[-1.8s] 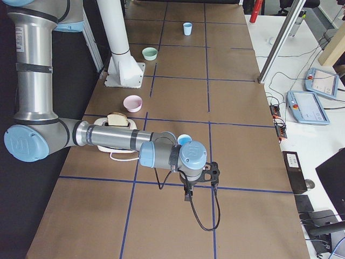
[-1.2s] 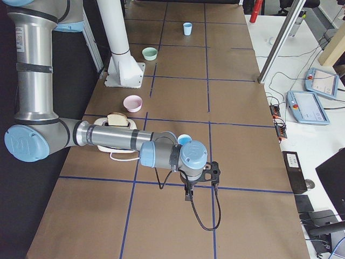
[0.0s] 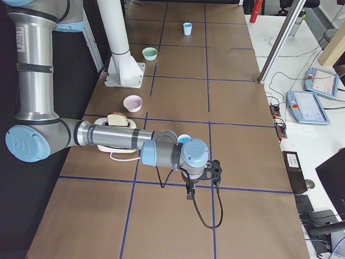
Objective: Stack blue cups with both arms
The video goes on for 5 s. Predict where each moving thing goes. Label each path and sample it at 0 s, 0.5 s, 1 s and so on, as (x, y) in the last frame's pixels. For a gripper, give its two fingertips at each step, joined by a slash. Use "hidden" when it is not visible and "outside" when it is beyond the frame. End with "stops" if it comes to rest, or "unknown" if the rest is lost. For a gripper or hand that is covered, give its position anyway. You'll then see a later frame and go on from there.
light blue cup: (188, 29) (188, 29) (188, 29) (188, 29) (188, 29) (188, 29) (187, 30) (186, 34) (185, 38) (183, 54) (182, 69)
robot's left gripper: outside/(192, 0) (191, 2)/(190, 6) (187, 12)/(187, 16) (186, 19)/(186, 23) (185, 23)/(185, 27) (185, 25)/(185, 29) (185, 28)/(185, 29) (185, 27)/(185, 27) (184, 32)/(184, 33) (178, 57)/(178, 57) (180, 69)/(180, 69)

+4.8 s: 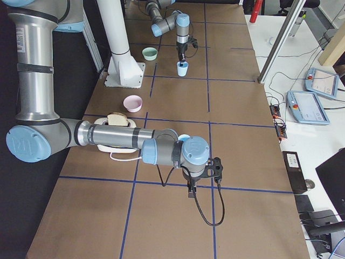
robot's left gripper: (179, 67)/(179, 67) (181, 71)/(181, 71) (181, 71)/(181, 71) (181, 68)/(182, 72) (180, 58)/(183, 65) (180, 41)/(182, 47) (180, 24)/(180, 30) (181, 15)/(181, 21) (182, 11)/(182, 17) stops
robot's right gripper: (191, 171)/(191, 192) (191, 170)/(192, 190) (191, 170)/(192, 190) (191, 170)/(192, 190) (191, 170)/(192, 190) (195, 158)/(196, 178) (194, 139)/(193, 157) (189, 133)/(188, 149) (185, 137)/(184, 152) (182, 142)/(181, 157) (181, 143)/(179, 156)

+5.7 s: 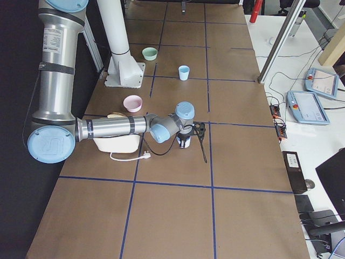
light blue cup: (184, 140) (191, 113) (191, 89) (186, 67) (185, 60) (185, 60) (184, 68) (184, 71) stops
robot's left gripper: (182, 10)/(182, 16) (185, 7)/(184, 13) (190, 2)/(188, 9) outside/(193, 6) stops
robot's right gripper: (183, 144)/(182, 145) (189, 120)/(189, 120) (191, 85)/(191, 86) (183, 66)/(183, 67) (182, 63)/(182, 63) (182, 63)/(182, 64) (182, 65)/(182, 65) (183, 62)/(181, 69) (187, 60)/(184, 70) (192, 68)/(190, 78) (197, 92)/(198, 103)

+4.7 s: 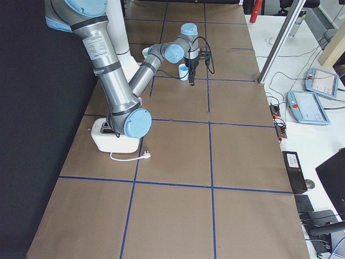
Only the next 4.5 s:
robot's left gripper: (197, 1)/(195, 6) outside/(194, 4) outside outside/(191, 0) stops
robot's right gripper: (194, 75)/(193, 86) (198, 104)/(200, 116) (199, 132)/(202, 148) (198, 156)/(200, 174) (196, 168)/(197, 187) (195, 169)/(194, 189) stops

